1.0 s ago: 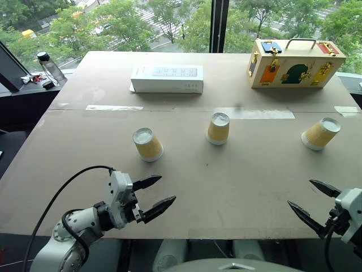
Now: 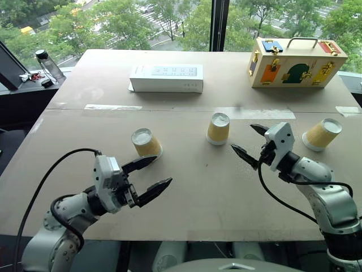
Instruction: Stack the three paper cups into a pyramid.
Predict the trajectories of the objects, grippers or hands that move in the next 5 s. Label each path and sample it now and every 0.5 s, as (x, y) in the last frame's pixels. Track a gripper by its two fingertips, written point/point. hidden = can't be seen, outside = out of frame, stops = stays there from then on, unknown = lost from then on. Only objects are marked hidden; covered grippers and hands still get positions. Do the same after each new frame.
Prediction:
yellow paper cup: (218, 129) (229, 133) (242, 138) (256, 143) (247, 147) stops
yellow paper cup: (147, 145) (147, 145) (147, 145) (147, 145) (147, 145) (147, 145) (151, 146) (205, 137) (216, 147) (222, 151) (222, 151)
left gripper: (158, 156)/(173, 178) (160, 157)/(174, 180) (163, 158)/(176, 182) (165, 159)/(178, 184) (160, 160)/(173, 184) (128, 137)/(147, 148) (141, 138)/(154, 145) (203, 126)/(209, 137) (215, 135)/(221, 151) (222, 137)/(228, 160) (201, 138)/(207, 163)
right gripper: (250, 125)/(231, 145) (249, 124)/(230, 139) (256, 127)/(239, 140) (262, 130)/(247, 141) (259, 131)/(239, 148) (270, 147)/(255, 178) (271, 156)/(256, 189) (280, 157)/(259, 186) (283, 159)/(260, 188) (286, 161)/(261, 190) (328, 127)/(301, 133)

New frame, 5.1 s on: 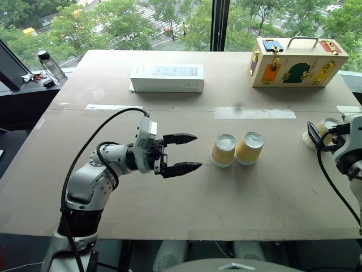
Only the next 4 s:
yellow paper cup: (321, 134) (313, 124) (302, 113) (296, 114) (304, 142) (303, 140) (289, 132) (244, 127) (244, 130)
left gripper: (197, 138)/(203, 164) (202, 135)/(208, 163) (203, 134)/(209, 162) (201, 136)/(209, 163) (200, 139)/(208, 166) (199, 140)/(207, 167) (192, 141)/(200, 167) (167, 143)/(173, 169) (163, 144)/(169, 169)
right gripper: (337, 120)/(309, 122) (323, 109)/(307, 111) (314, 98)/(300, 101) (307, 99)/(294, 104) (313, 126)/(298, 133) (321, 123)/(299, 131) (301, 119)/(283, 128) (253, 108)/(238, 128) (253, 112)/(237, 132)

